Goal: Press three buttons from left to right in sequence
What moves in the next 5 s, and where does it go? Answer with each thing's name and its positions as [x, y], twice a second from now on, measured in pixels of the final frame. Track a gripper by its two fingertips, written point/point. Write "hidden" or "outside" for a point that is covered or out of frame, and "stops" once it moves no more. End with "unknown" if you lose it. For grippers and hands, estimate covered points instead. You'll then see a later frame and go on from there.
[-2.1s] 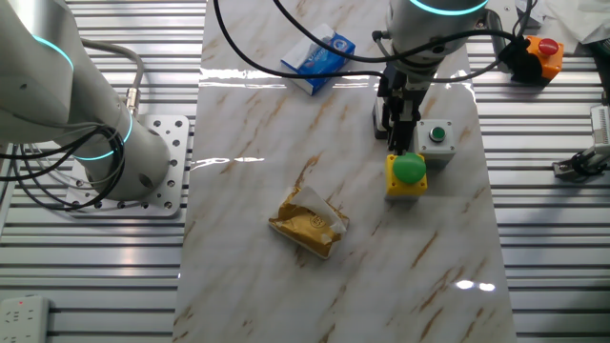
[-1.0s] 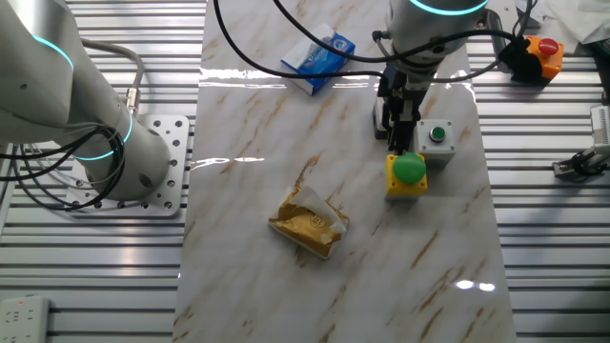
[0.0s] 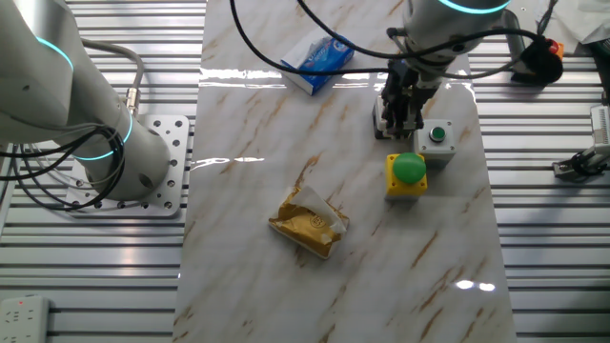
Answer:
gripper: [386, 115]/[389, 137] [389, 126]/[389, 126] [388, 126]/[388, 126] [392, 135]/[392, 135] [405, 145]/[405, 145] [415, 165]/[415, 165] [417, 162]/[417, 162] [418, 158]/[418, 158] [418, 161]/[418, 161] stops

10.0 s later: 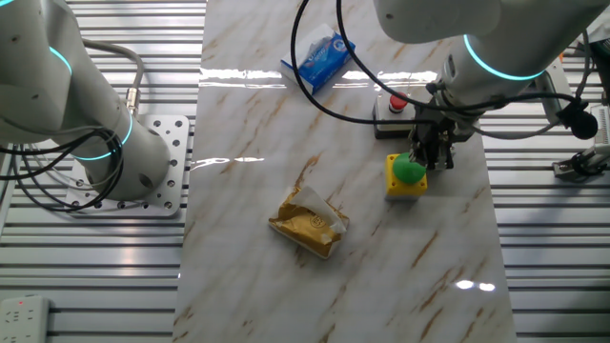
gripper: [413, 159]/[413, 159] [414, 160]/[414, 160] [414, 160]/[414, 160] [415, 157]/[415, 157] [424, 139]/[424, 139] [426, 134]/[426, 134] [426, 136]/[426, 137] [426, 130]/[428, 146] stops

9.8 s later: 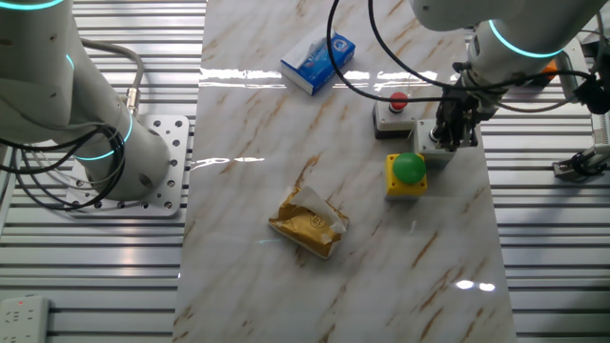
gripper: [437, 137]/[438, 146] [437, 136]/[439, 145] [440, 133]/[442, 142] [440, 132]/[442, 141] [437, 131]/[439, 140] [438, 131]/[439, 141] [438, 131]/[439, 141] [438, 131]/[439, 141] [436, 126]/[437, 135] [428, 115]/[429, 124] [414, 107]/[415, 116]

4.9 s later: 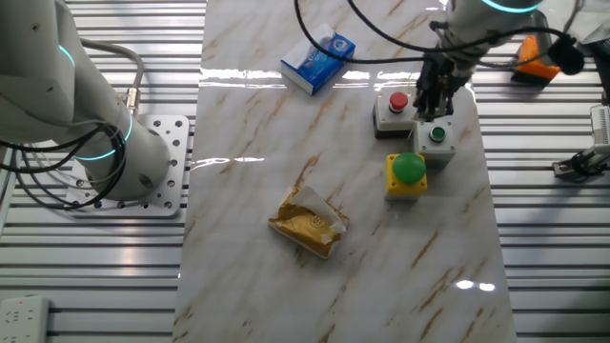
gripper: [417, 109]/[417, 117] [412, 107]/[412, 116] [413, 106]/[413, 115] [412, 106]/[413, 115] [412, 106]/[413, 115] [413, 109]/[413, 112] [412, 111]/[412, 111] [413, 111]/[413, 111] [411, 108]/[411, 108] [409, 103]/[409, 103] [410, 102]/[410, 102]

